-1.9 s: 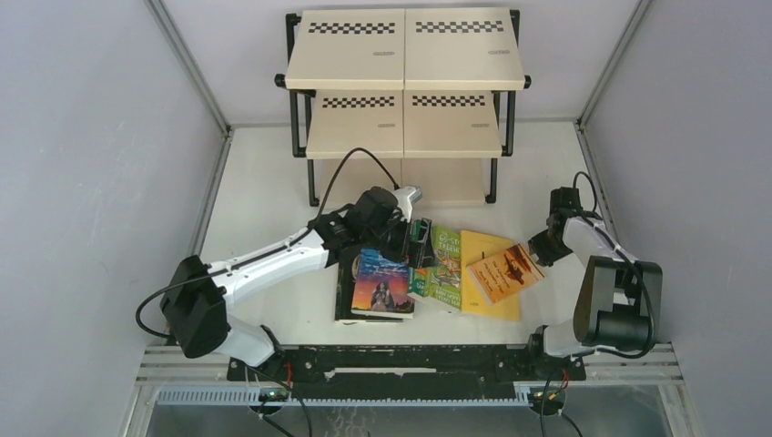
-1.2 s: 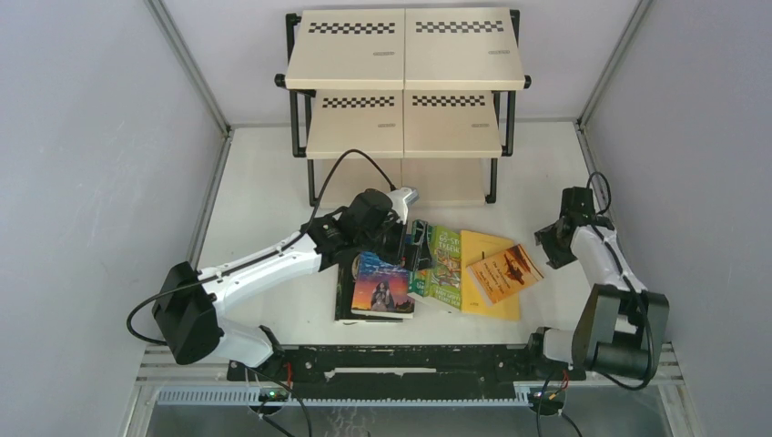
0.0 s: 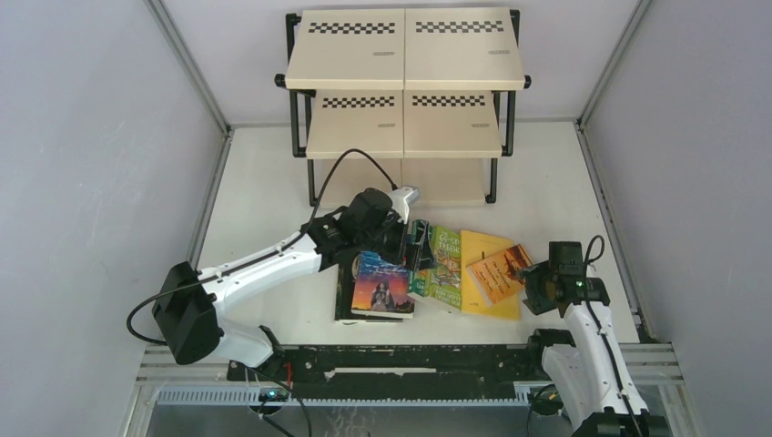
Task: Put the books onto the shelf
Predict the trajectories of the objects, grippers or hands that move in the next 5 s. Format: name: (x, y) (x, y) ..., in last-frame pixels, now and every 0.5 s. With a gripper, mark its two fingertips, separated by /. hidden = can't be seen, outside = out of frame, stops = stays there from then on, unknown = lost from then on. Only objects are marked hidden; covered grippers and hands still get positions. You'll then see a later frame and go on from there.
orange paperback book: (502, 274) (501, 274) (498, 269) (496, 265) (493, 259) (487, 248) (476, 237) (460, 231) (448, 228) (438, 225) (428, 218)
robot's left gripper: (410, 254)/(436, 264) (408, 256)/(434, 266) (408, 253)/(434, 263) (407, 252)/(434, 262) (403, 252)/(431, 261) (406, 236)/(435, 242) (410, 228)/(436, 228) (421, 223)/(444, 219) (423, 219)/(442, 213) (414, 221)/(431, 215) (414, 218)/(427, 213)
robot's right gripper: (517, 280)/(525, 300) (518, 275)/(524, 296) (514, 265)/(519, 285) (515, 270)/(516, 274) (517, 268)/(518, 272) (512, 244)/(513, 248) (499, 221)/(500, 224) (479, 213)/(481, 216) (464, 212)/(466, 215) (454, 208)/(456, 210) (444, 205)/(446, 207)

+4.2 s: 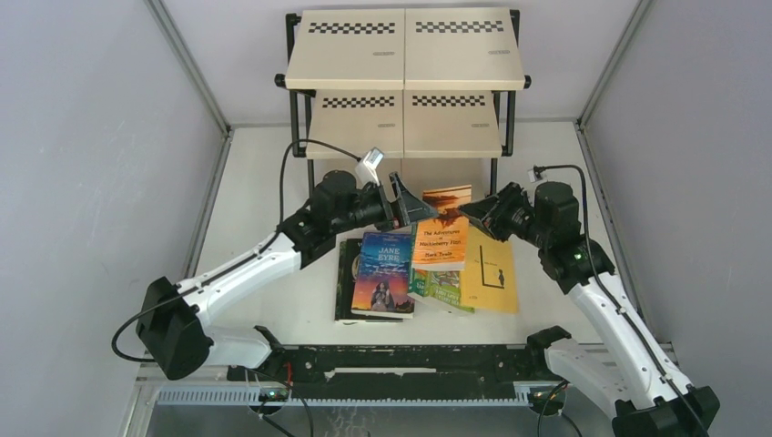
orange paperback book: (443, 227) (433, 223) (424, 213) (414, 202) (411, 192) (411, 185) (416, 183) (417, 183) (418, 183) (421, 184) (424, 185)
robot's left gripper: (420, 219)/(438, 213) (410, 217)/(427, 211) (419, 219)/(421, 218) (408, 203)/(409, 201) (401, 188)/(402, 185) (405, 184)/(406, 182) (408, 183)/(409, 180) (410, 184)/(411, 181) (412, 184)/(413, 181) (416, 183)/(416, 180) (419, 185)/(419, 182)
robot's right gripper: (459, 210)/(461, 213) (451, 205)/(452, 208) (442, 204)/(444, 206) (441, 186)/(448, 195) (455, 199)/(464, 208) (451, 210)/(459, 220) (456, 210)/(463, 220) (460, 212)/(466, 222) (456, 212)/(464, 225) (443, 208)/(451, 222) (438, 206)/(444, 217)

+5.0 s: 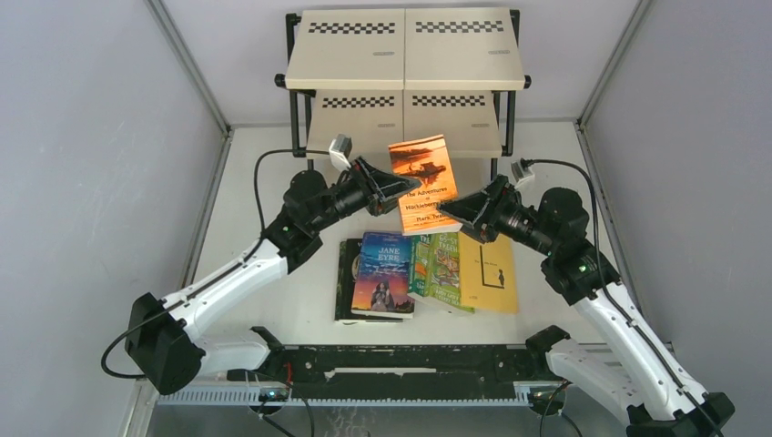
orange paperback book: (425, 185) (425, 185) (427, 181) (430, 169) (437, 147) (453, 112) (467, 79) (468, 54) stops
robot's left gripper: (419, 185)/(420, 182) (421, 183)/(421, 181) (415, 181)/(416, 169) (409, 176)/(408, 166) (407, 173)/(406, 162) (403, 164)/(400, 155) (401, 165)/(400, 156) (399, 163)/(400, 155) (399, 158)/(399, 151) stops
robot's right gripper: (438, 207)/(443, 217) (437, 210)/(438, 212) (437, 209)/(438, 212) (442, 195)/(443, 197) (442, 173)/(443, 176) (456, 141)/(457, 144) (474, 102)/(475, 106) (477, 71)/(478, 76) (473, 62)/(474, 71) (478, 41)/(481, 63) (479, 51)/(488, 70)

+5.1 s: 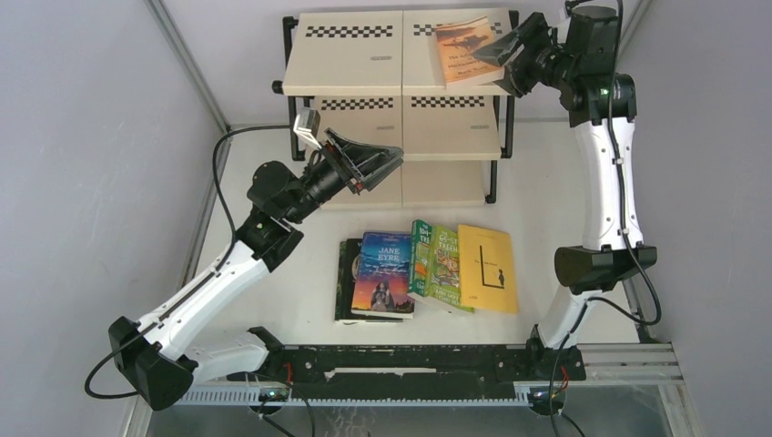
robot's left gripper: (401, 157)/(401, 149) (401, 157)/(402, 149) (403, 159)/(404, 151) (396, 171)/(405, 161) (390, 175)/(404, 165) (391, 175)/(405, 165) (393, 177)/(408, 166) (390, 171)/(405, 160) (389, 174)/(405, 162) (394, 215)/(412, 207) (408, 237)/(428, 233)
robot's right gripper: (475, 55)/(486, 74) (485, 61)/(498, 79) (497, 64)/(509, 75) (485, 104)/(485, 104) (473, 89)/(473, 89) (466, 80)/(466, 80) (470, 74)/(470, 74) (467, 69)/(467, 69) (458, 75)/(470, 76) (490, 180)/(506, 184) (486, 267)/(498, 283)

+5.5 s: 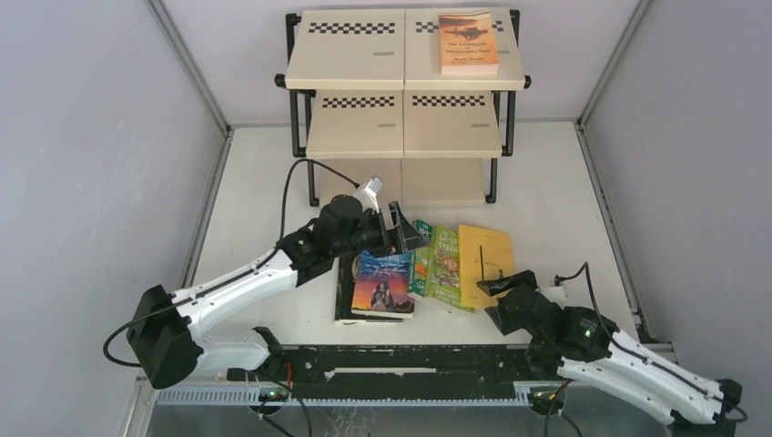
yellow book: (489, 269) (488, 268) (487, 267) (488, 260) (494, 256) stops
robot's left gripper: (407, 245)/(428, 241) (407, 248)/(429, 245) (408, 249)/(429, 247) (408, 252)/(430, 250) (408, 252)/(430, 250) (407, 250)/(429, 248) (430, 235)/(451, 233) (425, 243)/(447, 242) (415, 245)/(439, 245) (415, 240)/(438, 240) (408, 240)/(433, 240)
robot's right gripper: (481, 285)/(488, 308) (475, 302)/(492, 321) (470, 291)/(483, 311) (467, 284)/(473, 299) (477, 287)/(479, 291) (498, 290)/(505, 298) (535, 273)/(538, 282) (538, 258)/(539, 266) (529, 260)/(530, 267) (534, 258)/(534, 265) (524, 247)/(525, 255)

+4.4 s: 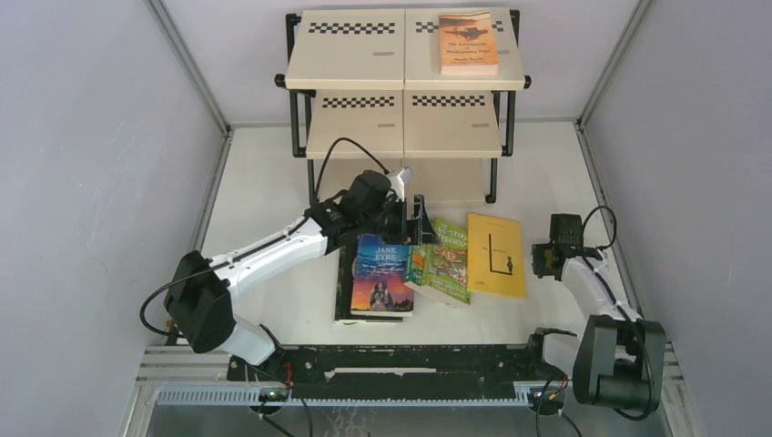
yellow book: (497, 256) (493, 254) (488, 253) (475, 255) (463, 258) (461, 261) (458, 265) stops
robot's left gripper: (415, 241)/(439, 241) (409, 240)/(434, 240) (404, 240)/(429, 240) (405, 239)/(430, 239) (406, 238)/(432, 238) (409, 240)/(434, 241) (419, 253)/(444, 255) (416, 256)/(441, 257) (415, 250)/(440, 250) (421, 244)/(445, 243) (424, 241)/(445, 241)
robot's right gripper: (535, 256)/(536, 264) (525, 249)/(526, 257) (515, 242)/(516, 249) (498, 247)/(500, 254) (488, 252)/(490, 259) (481, 252)/(483, 259) (480, 253)/(483, 260) (478, 253)/(480, 259) (478, 253)/(480, 260) (475, 252)/(478, 258) (471, 251)/(473, 256)

